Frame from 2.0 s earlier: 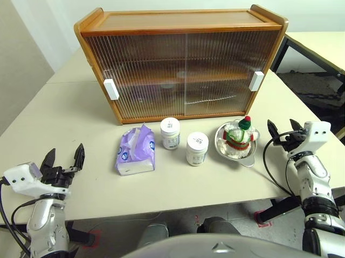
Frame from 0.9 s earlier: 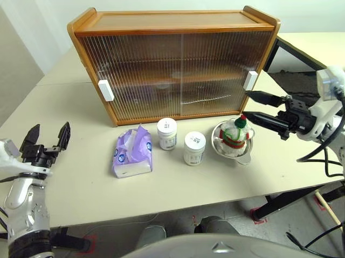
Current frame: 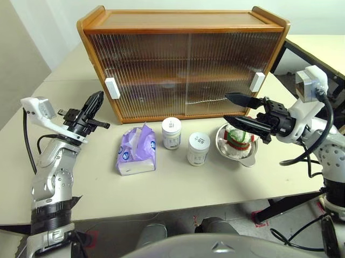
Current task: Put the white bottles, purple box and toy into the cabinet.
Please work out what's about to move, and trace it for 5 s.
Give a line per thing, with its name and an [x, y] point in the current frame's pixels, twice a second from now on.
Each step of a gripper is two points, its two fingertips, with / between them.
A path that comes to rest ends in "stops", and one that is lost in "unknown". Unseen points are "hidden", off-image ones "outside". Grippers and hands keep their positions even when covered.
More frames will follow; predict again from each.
ribbed glass sliding door: [147, 72] [150, 72] [153, 72] [160, 72] [158, 72] [160, 72] [165, 72] [187, 71] [209, 70] [213, 70] [216, 71]
left gripper: [100, 91]/[103, 91] [105, 90]/[108, 90] [111, 87]/[114, 87] [128, 83]/[131, 84] [127, 80]/[130, 80] [111, 80]/[114, 81] [125, 81]/[127, 82] [145, 79]/[148, 80] [165, 77]/[168, 79] [155, 73]/[158, 74] [124, 81]/[134, 85]
right gripper: [223, 117]/[225, 95] [226, 113]/[228, 93] [229, 112]/[232, 92] [230, 112]/[233, 92] [231, 112]/[233, 92] [231, 111]/[233, 91] [230, 110]/[233, 90] [231, 110]/[235, 90] [233, 109]/[237, 90] [232, 109]/[236, 90] [229, 108]/[231, 89]

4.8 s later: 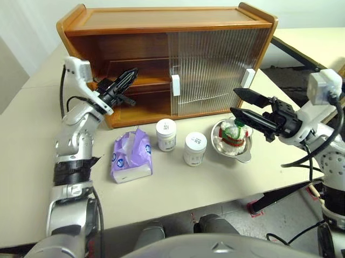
ribbed glass sliding door: [212, 70] [223, 71] [227, 71] [229, 71] [228, 70] [226, 70] [225, 70] [225, 71] stops
purple tissue pack: [132, 157] [138, 153] [140, 151] [141, 150] [141, 150] [141, 150] [141, 141] [138, 120] [135, 98] [137, 89] [138, 77]
white bottle: [166, 135] [172, 133] [175, 133] [177, 133] [176, 133] [174, 133] stops
white bottle: [195, 149] [200, 148] [202, 150] [204, 150] [203, 149] [201, 149] stops
left gripper: [135, 68]/[137, 69] [107, 100]/[129, 110] [106, 133]/[129, 146] [115, 144]/[135, 158] [121, 147]/[140, 160] [127, 152]/[136, 157] [130, 141]/[132, 142] [125, 116]/[127, 117] [120, 90]/[122, 91] [121, 81]/[124, 81] [122, 69]/[125, 69]
right gripper: [230, 108]/[233, 89] [227, 107]/[228, 89] [223, 106]/[223, 88] [221, 105]/[220, 86] stops

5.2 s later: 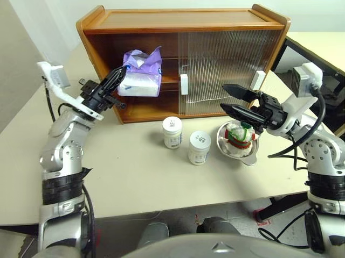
purple tissue pack: [140, 74] [146, 69] [145, 68] [145, 67] [145, 67] [144, 66] [143, 62] [144, 59] [143, 59] [144, 59] [140, 60]
left gripper: [124, 66]/[127, 67] [130, 63]/[133, 63] [131, 63]/[134, 63] [118, 54]/[141, 55] [132, 60]/[150, 68] [151, 84]/[154, 84] [146, 77]/[149, 77] [147, 71]/[149, 71] [149, 67]/[152, 67] [153, 88]/[155, 89] [142, 120]/[155, 139]

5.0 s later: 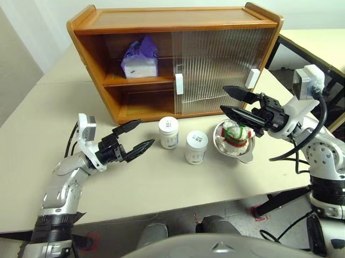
white bottle: [169, 133] [168, 133] [167, 133] [167, 133] [166, 133] [162, 124] [154, 107] [149, 101] [148, 99] stops
left gripper: [142, 120]/[155, 139] [152, 127]/[163, 144] [156, 126]/[169, 142] [157, 128]/[169, 142] [161, 129]/[171, 141] [157, 122]/[168, 132] [148, 107]/[161, 112] [143, 102]/[157, 105] [141, 100]/[156, 102] [140, 98]/[154, 99] [136, 97]/[157, 100]

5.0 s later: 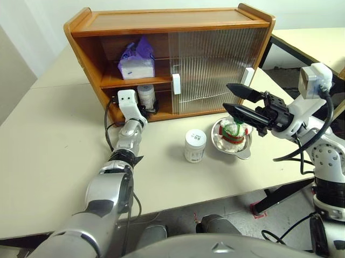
white bottle: [147, 97] [147, 97] [147, 97] [147, 97] [149, 97] [155, 95] [162, 94] [163, 94] stops
left gripper: [136, 97]/[157, 100] [133, 101]/[152, 101] [132, 102]/[143, 103] [134, 102]/[136, 102] [136, 98]/[139, 98] [144, 97]/[147, 97] [153, 96]/[155, 96] [151, 98]/[155, 99] [153, 118]/[168, 132] [174, 137]/[180, 159] [181, 138]/[187, 158]

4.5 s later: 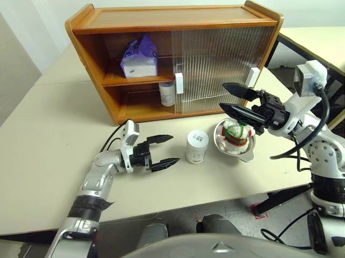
ribbed glass sliding door: [217, 68] [215, 68] [212, 68] [210, 68] [209, 68] [211, 68] [213, 68] [214, 68] [214, 68] [215, 68] [218, 69]
purple tissue pack: [139, 59] [137, 60] [135, 60] [133, 60] [132, 61] [134, 61] [137, 60] [138, 60] [137, 60] [138, 60] [141, 60]
white bottle: [197, 147] [196, 147] [194, 146] [189, 141] [177, 127] [162, 116] [146, 106] [138, 98] [137, 96] [140, 95] [144, 95]
left gripper: [174, 137]/[180, 159] [181, 138]/[187, 158] [188, 138]/[194, 158] [186, 134]/[193, 152] [173, 125]/[184, 137] [156, 116]/[169, 124] [140, 107]/[155, 112] [131, 99]/[148, 102] [130, 97]/[147, 99] [133, 95]/[154, 97] [149, 95]/[170, 101]

